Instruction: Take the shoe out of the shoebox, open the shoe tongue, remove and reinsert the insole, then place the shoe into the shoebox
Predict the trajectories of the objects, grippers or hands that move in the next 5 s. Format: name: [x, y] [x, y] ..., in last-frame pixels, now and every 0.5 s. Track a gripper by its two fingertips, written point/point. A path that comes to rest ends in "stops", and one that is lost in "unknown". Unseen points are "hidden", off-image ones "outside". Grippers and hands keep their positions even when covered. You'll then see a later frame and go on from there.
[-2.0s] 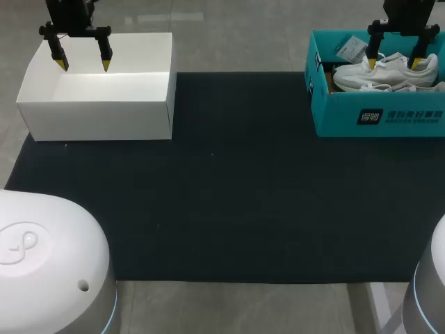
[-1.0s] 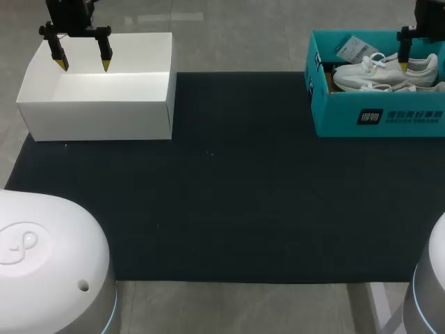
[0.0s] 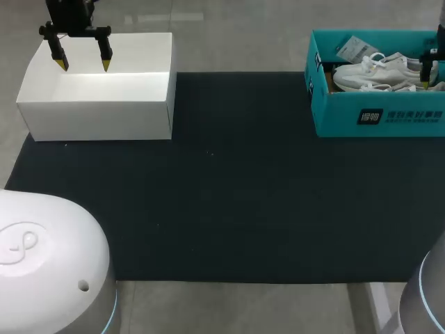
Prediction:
white sneaker: [394, 104] [394, 104] [394, 104] [395, 100] [398, 82] [401, 59] [399, 46] [394, 46] [370, 62] [325, 91] [279, 120]
robot's right gripper: [427, 89]/outside [428, 95]/outside [429, 104]/outside [444, 104]/outside outside outside outside outside [435, 60]/[440, 59] [387, 87]/[392, 87] [345, 118]/[350, 118]

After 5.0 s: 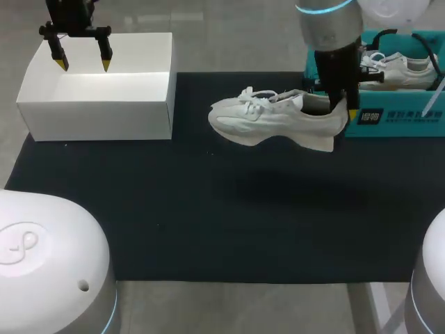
white sneaker: [279, 120] [271, 137] [260, 168] [258, 189] [260, 198] stops
blue insole: hidden hidden [262, 172] [260, 193] [262, 201] stops
robot's right gripper: [345, 118]/[350, 118] [338, 134]/[342, 134] [324, 161]/[328, 160] [319, 183]/[324, 183] [319, 196]/[323, 196] [314, 189]/[335, 187] [308, 159]/[346, 151] [340, 157]/[375, 141] [352, 154]/[379, 141] [356, 154]/[374, 136] [361, 157]/[368, 135]

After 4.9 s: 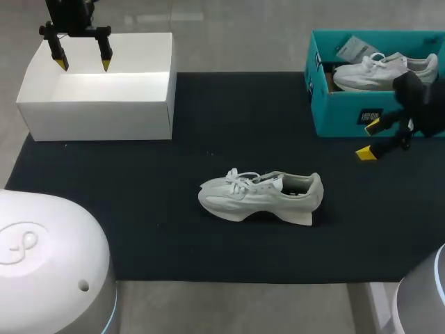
robot's right gripper: [360, 157]/[367, 135] [361, 157]/[368, 135] [361, 156]/[368, 133] [358, 164]/[359, 137] [358, 167]/[359, 137] [348, 190]/[348, 163] [327, 204]/[328, 177] [312, 213]/[313, 186] [303, 217]/[303, 190] [303, 212]/[302, 189] [307, 208]/[304, 185]

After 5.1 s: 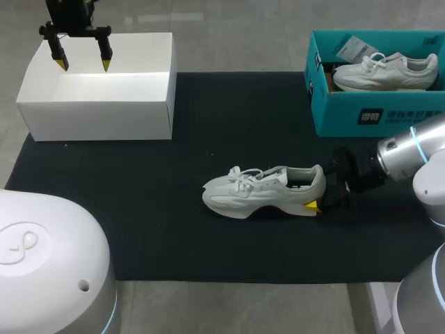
robot's left gripper: [69, 69]/[105, 69] [69, 69]/[105, 69] [69, 69]/[105, 69] [79, 71]/[115, 69] [96, 89]/[135, 86] [133, 119]/[171, 114] [180, 142]/[218, 138] [222, 155]/[260, 153] [250, 163]/[287, 165] [255, 173]/[290, 175] [253, 176]/[276, 177]

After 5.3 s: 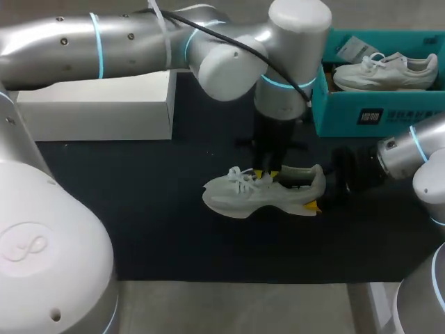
robot's left gripper: [261, 177]/[269, 177] [249, 171]/[249, 171] [221, 169]/[221, 169] [208, 182]/[212, 181] [203, 178]/[232, 173] [207, 162]/[242, 164] [211, 156]/[239, 173] [223, 136]/[238, 163] [255, 142]/[254, 164] [267, 162]/[267, 163] [275, 162]/[275, 162]

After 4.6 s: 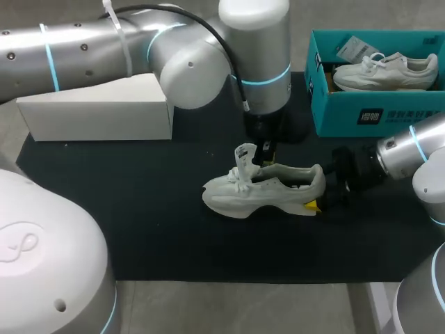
blue insole: [266, 195] [266, 195] [266, 195] [266, 195] [266, 195] [266, 195] [266, 194] [266, 193] [266, 190] [266, 182] [266, 174]
robot's left gripper: [269, 162]/[269, 162] [278, 163]/[278, 163] [294, 177]/[294, 177] [287, 190]/[287, 190] [280, 199]/[279, 203] [281, 195]/[279, 204] [279, 192]/[278, 202] [278, 197]/[278, 199] [276, 190]/[276, 190] [270, 178]/[270, 178] [271, 168]/[271, 168]

